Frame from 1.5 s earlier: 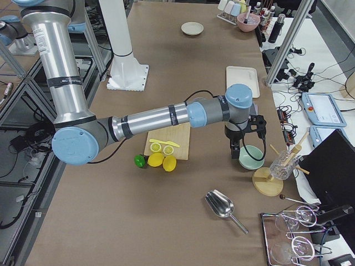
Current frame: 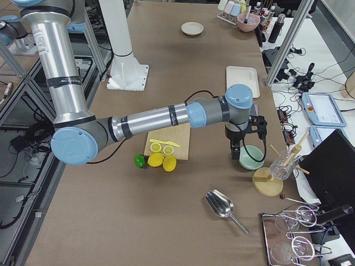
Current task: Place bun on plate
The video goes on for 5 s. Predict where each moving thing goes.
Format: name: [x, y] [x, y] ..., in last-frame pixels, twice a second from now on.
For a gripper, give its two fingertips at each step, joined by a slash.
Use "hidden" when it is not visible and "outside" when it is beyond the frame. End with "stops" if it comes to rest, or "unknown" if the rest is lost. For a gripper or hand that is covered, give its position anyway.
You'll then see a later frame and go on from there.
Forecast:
round cream plate: [192, 28] [192, 28] [192, 28] [192, 28] [192, 28] [192, 28] [193, 29] [193, 29] [200, 32] [208, 36] [211, 43]
robot's left gripper: outside outside outside [212, 6]/[211, 9] [206, 14]/[204, 17] [201, 20]/[198, 23] [198, 23]/[196, 26] [197, 26]/[196, 27] [199, 27]/[199, 27] [210, 28]/[210, 29] [214, 39]/[214, 39]
robot's right gripper: [233, 140]/[234, 158] [232, 137]/[233, 155] [232, 136]/[233, 154] [233, 134]/[234, 152] [234, 132]/[236, 150] [233, 130]/[235, 148] [233, 130]/[234, 148] [234, 129]/[236, 147] [235, 128]/[236, 146] [235, 125]/[236, 143] [235, 125]/[235, 143]

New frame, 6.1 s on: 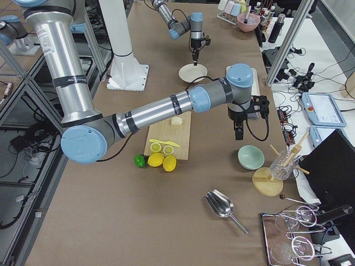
robot's left gripper: [194, 67]/[194, 67] [194, 65]/[192, 67] [208, 49]/[206, 52] [224, 24]/[223, 26] [228, 14]/[225, 16] [227, 11]/[225, 13] [227, 8]/[225, 10] [226, 6]/[224, 10] [226, 6]/[224, 10] stops
robot's right gripper: [237, 122]/[238, 139] [237, 122]/[239, 139] [237, 121]/[239, 138] [233, 117]/[236, 133] [215, 112]/[217, 126] [195, 109]/[196, 122] [184, 109]/[185, 121] [179, 113]/[180, 123] [176, 115]/[177, 126] [175, 119]/[176, 122] [179, 114]/[180, 115]

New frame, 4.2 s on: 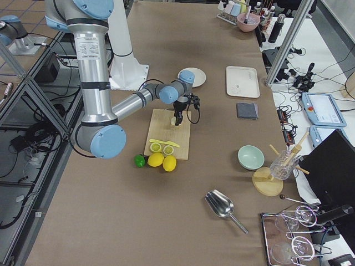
small pale bun: [176, 121] [178, 118] [180, 114] [191, 90] [197, 75] [194, 74] [192, 73] [190, 74] stops
robot's left gripper: [225, 6]/[223, 9] [223, 6]/[221, 9] [224, 6]/[221, 9] [223, 7]/[221, 11] [223, 10]/[220, 13] [223, 10]/[220, 13] [222, 10]/[220, 14] [222, 10]/[220, 13] [222, 10]/[220, 13] [224, 6]/[222, 10] outside
robot's right gripper: [175, 116]/[177, 125] [176, 120]/[176, 121] [182, 109]/[183, 111] [193, 87]/[194, 88] [197, 71]/[198, 72] [197, 72]/[197, 73] [191, 70]/[191, 71] [187, 66]/[192, 74] [189, 65]/[194, 74] [207, 71]/[212, 82] [231, 90]/[237, 103]

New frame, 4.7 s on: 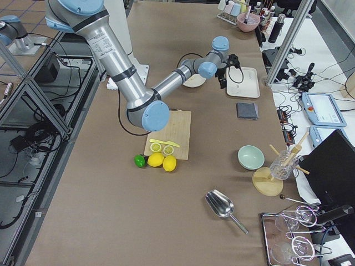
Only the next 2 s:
robot's left gripper: [226, 2]/[225, 6] outside outside outside outside
robot's right gripper: [217, 78]/[223, 89] [238, 101]/[244, 115] [239, 129]/[244, 146] [231, 142]/[234, 160] [227, 145]/[229, 164]

